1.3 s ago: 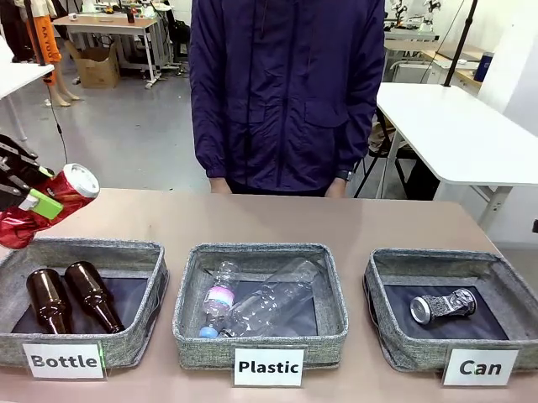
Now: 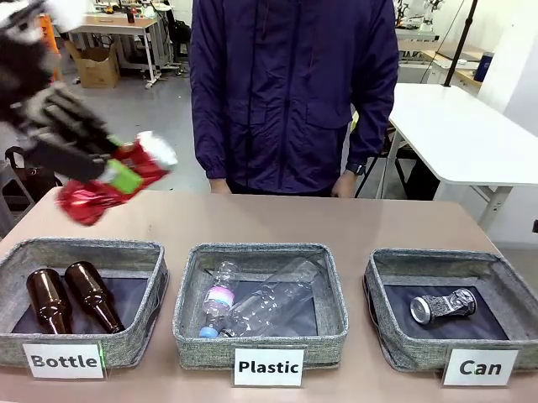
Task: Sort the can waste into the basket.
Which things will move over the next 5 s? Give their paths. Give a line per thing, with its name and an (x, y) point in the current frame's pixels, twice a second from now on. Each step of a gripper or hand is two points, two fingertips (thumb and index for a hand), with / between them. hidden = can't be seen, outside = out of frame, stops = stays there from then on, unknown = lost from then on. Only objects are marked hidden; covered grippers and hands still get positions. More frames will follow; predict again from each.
crushed red can: (117, 179) (238, 207) (359, 235) (456, 264) (451, 301) (449, 330) (455, 333) stops
crushed black and silver can: (443, 306) (443, 306) (443, 306) (443, 305) (443, 300) (443, 295) (442, 291) stops
left gripper: (137, 185)/(126, 151) (260, 216)/(250, 185) (384, 246)/(374, 219) (484, 273)/(474, 247) (493, 281)/(479, 251) (499, 288)/(482, 254) (498, 286)/(482, 253) (475, 271)/(460, 240) (347, 230)/(340, 204) (219, 188)/(219, 168) (117, 154)/(123, 139)
hand on the right: (331, 197)/(338, 210) (331, 199)/(338, 211) (332, 201)/(338, 213) (333, 202)/(339, 214) (336, 202)/(342, 214) (340, 202)/(345, 214) (343, 203)/(349, 214) (343, 203)/(349, 215) (338, 204)/(344, 216) (334, 204)/(340, 216) (330, 205)/(336, 217)

